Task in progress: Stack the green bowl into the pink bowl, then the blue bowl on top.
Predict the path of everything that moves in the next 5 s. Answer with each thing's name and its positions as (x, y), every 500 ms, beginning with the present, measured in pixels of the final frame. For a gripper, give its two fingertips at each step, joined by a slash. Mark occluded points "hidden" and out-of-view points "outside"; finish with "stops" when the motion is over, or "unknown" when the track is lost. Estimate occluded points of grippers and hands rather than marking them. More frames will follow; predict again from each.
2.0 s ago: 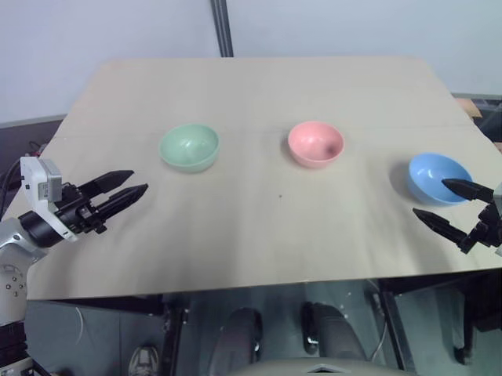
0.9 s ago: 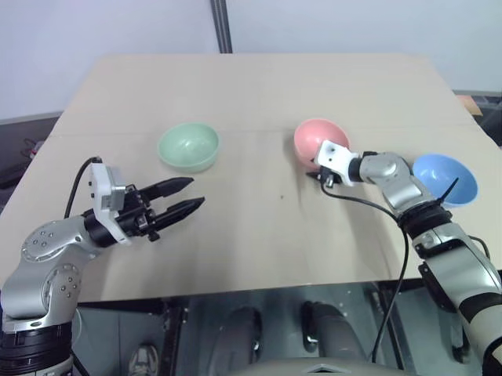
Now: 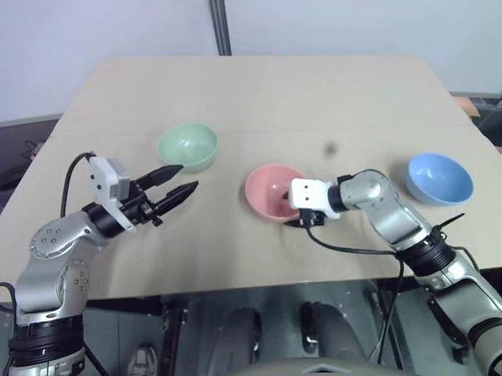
left gripper: (184, 166)/(198, 182) (177, 146)/(193, 164) (187, 146)/(196, 165) (189, 151)/(196, 167) (190, 161)/(195, 172) (191, 151)/(199, 162) (188, 149)/(195, 157) (190, 146)/(197, 157) (195, 148)/(202, 161) (195, 146)/(203, 159) (187, 128)/(212, 142)
right gripper: (283, 196)/(283, 223) (311, 179)/(301, 206) (316, 169)/(302, 197) (323, 170)/(307, 199) (329, 172)/(310, 208) (331, 169)/(311, 205) (328, 154)/(306, 193) (330, 154)/(307, 191) (333, 153)/(309, 190) stops

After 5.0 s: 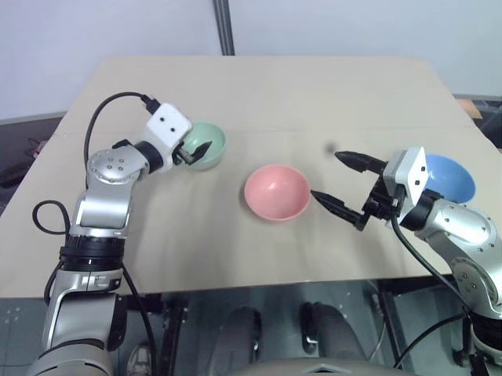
pink bowl: (276, 193) (276, 193) (276, 193) (278, 194) (282, 195) (285, 197) (285, 197) (285, 197) (285, 197) (278, 195) (283, 201)
green bowl: (196, 146) (196, 146) (196, 146) (212, 150) (234, 159) (243, 160) (242, 155) (238, 145) (284, 143) (278, 190) (283, 196)
left gripper: (187, 128)/(212, 142) (188, 136)/(210, 154) (195, 152)/(216, 178) (219, 152)/(232, 173) (255, 148)/(260, 162) (247, 148)/(251, 172) (221, 157)/(223, 179) (231, 161)/(231, 171) (271, 175)/(273, 180) (274, 136)/(275, 170) (253, 149)/(262, 186)
right gripper: (334, 154)/(311, 190) (333, 154)/(309, 192) (333, 155)/(309, 192) (342, 159)/(316, 194) (357, 164)/(327, 198) (362, 166)/(331, 198) (359, 165)/(329, 198) (358, 168)/(329, 200) (373, 172)/(342, 202) (396, 170)/(362, 195) (416, 180)/(392, 191)

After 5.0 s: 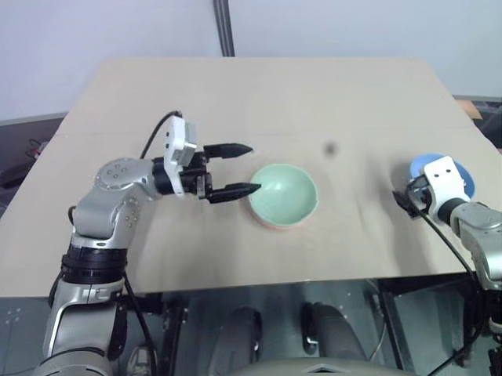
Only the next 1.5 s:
pink bowl: (283, 201) (281, 201) (279, 201) (275, 195)
blue bowl: (442, 180) (382, 181) (323, 182) (274, 186)
left gripper: (253, 149)/(262, 186) (241, 155)/(253, 188) (229, 161)/(244, 190) (220, 168)/(238, 193)
right gripper: (416, 180)/(392, 191) (367, 182)/(350, 201) (318, 184)/(309, 212) (278, 179)/(273, 211)

